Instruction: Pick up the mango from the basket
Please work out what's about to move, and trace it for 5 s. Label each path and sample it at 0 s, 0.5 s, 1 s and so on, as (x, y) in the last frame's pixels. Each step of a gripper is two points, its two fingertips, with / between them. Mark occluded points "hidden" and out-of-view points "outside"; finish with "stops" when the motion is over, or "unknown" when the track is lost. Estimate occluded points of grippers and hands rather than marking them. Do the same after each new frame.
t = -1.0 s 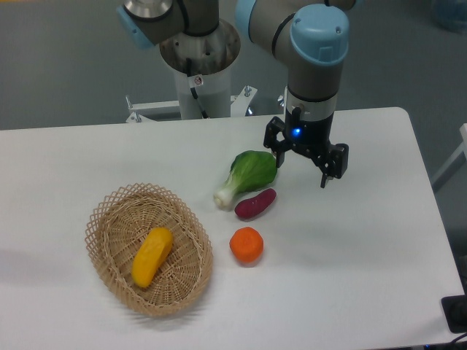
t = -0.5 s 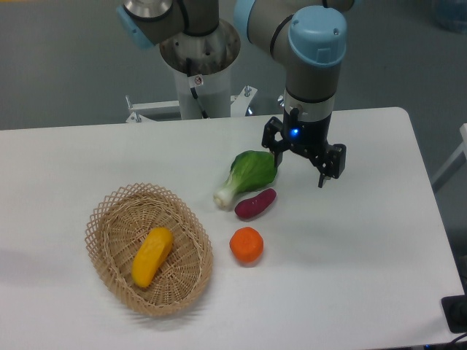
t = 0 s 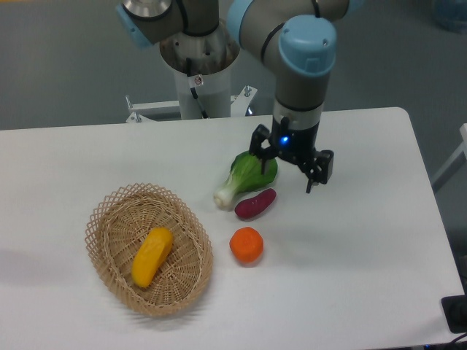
yellow mango: (152, 256) (152, 256) (152, 256) (152, 256) (152, 256) (153, 257) (154, 259) (184, 251) (237, 235) (286, 213) (333, 190)
gripper: (309, 188)/(268, 171) (264, 213)/(219, 204) (197, 238)/(155, 229) (175, 252)/(137, 240) (172, 257)/(134, 245) (168, 255)/(134, 244) (161, 254)/(144, 249) (192, 250)/(173, 246) (250, 227)/(230, 221) (323, 208)/(303, 201) (357, 184)/(338, 175)

